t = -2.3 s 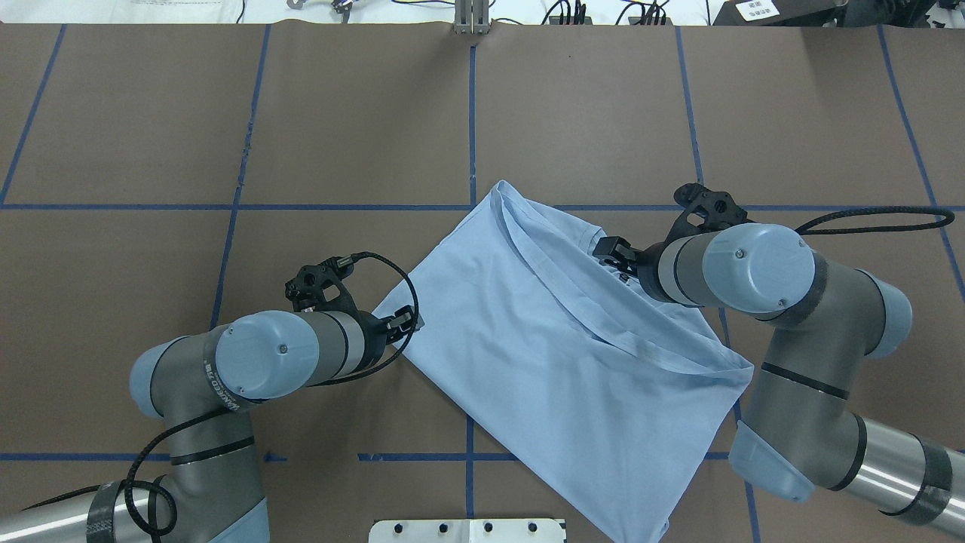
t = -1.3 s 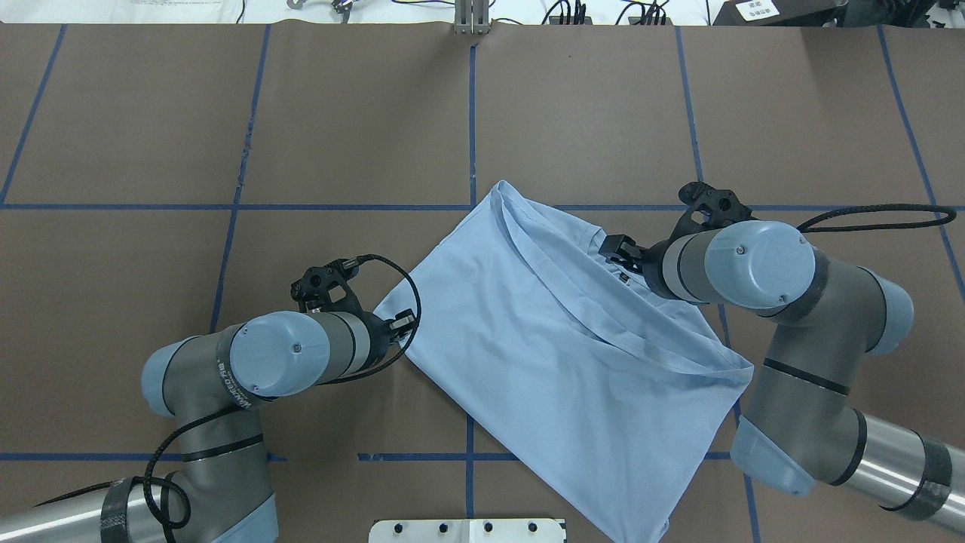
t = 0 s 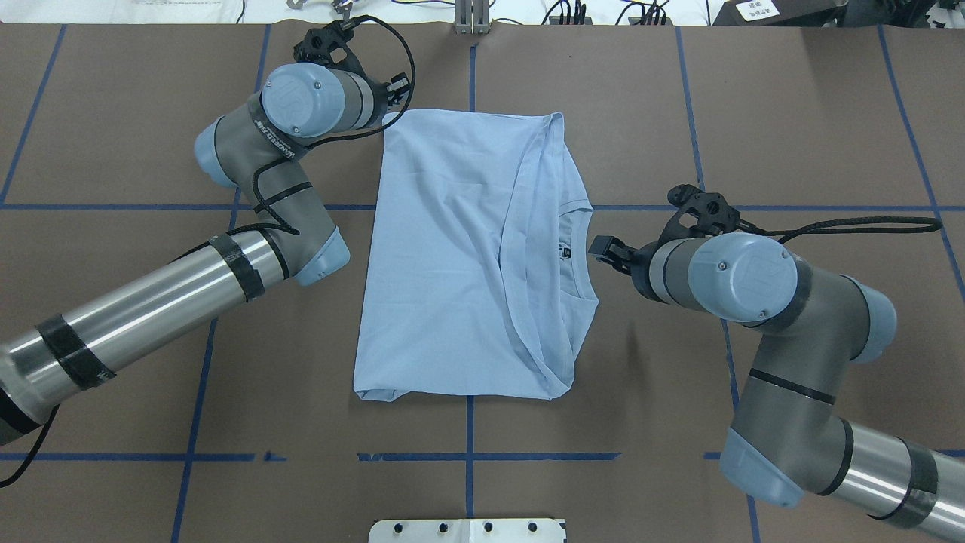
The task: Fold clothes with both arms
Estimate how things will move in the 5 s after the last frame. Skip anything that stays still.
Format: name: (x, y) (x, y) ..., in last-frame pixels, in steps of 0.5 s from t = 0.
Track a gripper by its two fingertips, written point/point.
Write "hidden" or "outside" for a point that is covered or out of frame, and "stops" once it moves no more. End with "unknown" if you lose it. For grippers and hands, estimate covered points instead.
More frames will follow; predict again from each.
robot's left gripper: (387, 105)/(396, 100) (359, 124)/(381, 111) (355, 133)/(377, 120) (355, 133)/(377, 120) (356, 133)/(378, 120) (356, 133)/(378, 119) (357, 132)/(379, 118) (359, 132)/(380, 118) (359, 131)/(382, 117) stops
robot's right gripper: (602, 255)/(652, 282) (540, 289)/(592, 312) (516, 324)/(560, 331) (517, 333)/(553, 326) (508, 331)/(536, 325) (522, 329)/(522, 329) (543, 320)/(543, 320) (572, 326)/(572, 326) (576, 332)/(581, 331) (558, 330)/(583, 333) (546, 337)/(583, 360)

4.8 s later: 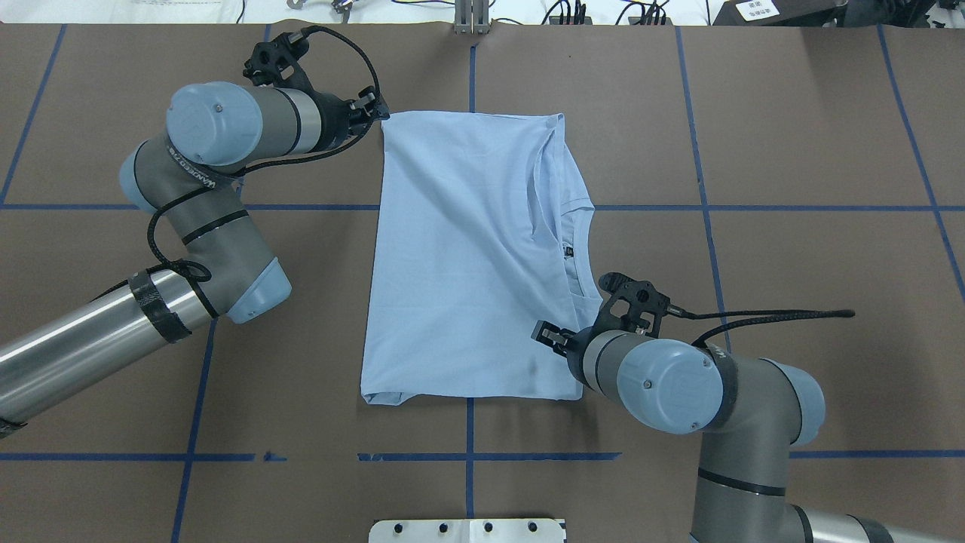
light blue T-shirt: (475, 258) (475, 258) (475, 258) (475, 258) (475, 258) (476, 257) (480, 260) (489, 270) stops
robot's left gripper: (363, 126)/(386, 112) (365, 125)/(387, 111) (365, 124)/(387, 110) (364, 124)/(387, 110) (357, 128)/(380, 114) (351, 131)/(373, 117) (358, 211)/(378, 193) (359, 360)/(384, 337) (377, 421)/(408, 397) (386, 427)/(413, 407) (403, 412)/(405, 411)
robot's right gripper: (549, 335)/(582, 350) (545, 340)/(583, 374) (538, 344)/(573, 380) (540, 346)/(573, 380) (554, 358)/(564, 367) (558, 351)/(560, 353) (566, 355)/(568, 357) (579, 362)/(581, 364) stops

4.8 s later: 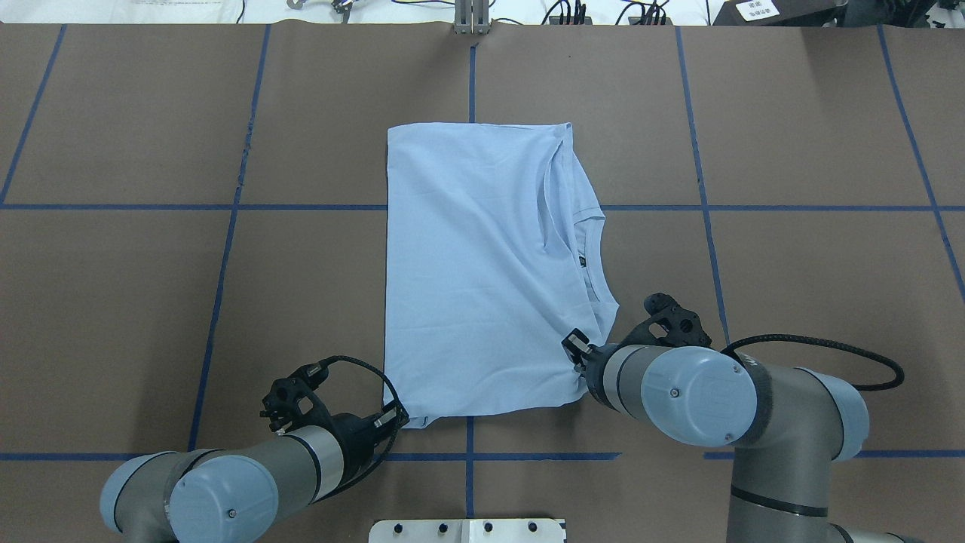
light blue T-shirt: (490, 271) (492, 272) (497, 283) (506, 294) (507, 259) (511, 248) (508, 240) stops
robot's left gripper: (398, 420)/(409, 411) (393, 408)/(394, 407) (406, 412)/(407, 412) (423, 406)/(424, 405) (410, 293)/(410, 292) (411, 220)/(412, 219) (402, 155)/(405, 154) (367, 99)/(403, 85) (351, 98)/(400, 78) (349, 88)/(398, 66) (348, 90)/(397, 67)
robot's right gripper: (581, 366)/(583, 367) (586, 367)/(588, 369) (585, 375)/(586, 376) (596, 385)/(598, 387) (585, 266)/(586, 268) (580, 209)/(581, 211) (569, 165)/(571, 167) (590, 110)/(628, 128) (578, 138)/(618, 158) (562, 238)/(565, 239) (546, 218)/(546, 218)

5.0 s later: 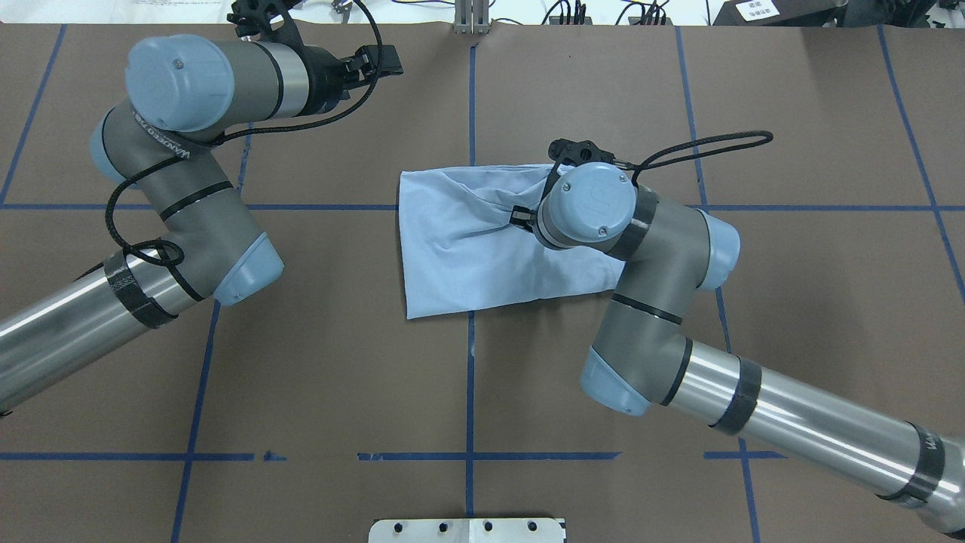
robot's left gripper: (348, 90)/(397, 67) (343, 94)/(392, 72) (331, 101)/(380, 81) (256, 105)/(307, 99) (19, 103)/(76, 119) outside outside outside outside outside outside
robot's right gripper: (546, 221)/(546, 221) (574, 144)/(574, 144) (628, 98)/(628, 98) (757, 96)/(757, 96) (953, 136)/(953, 136) outside outside outside outside outside outside

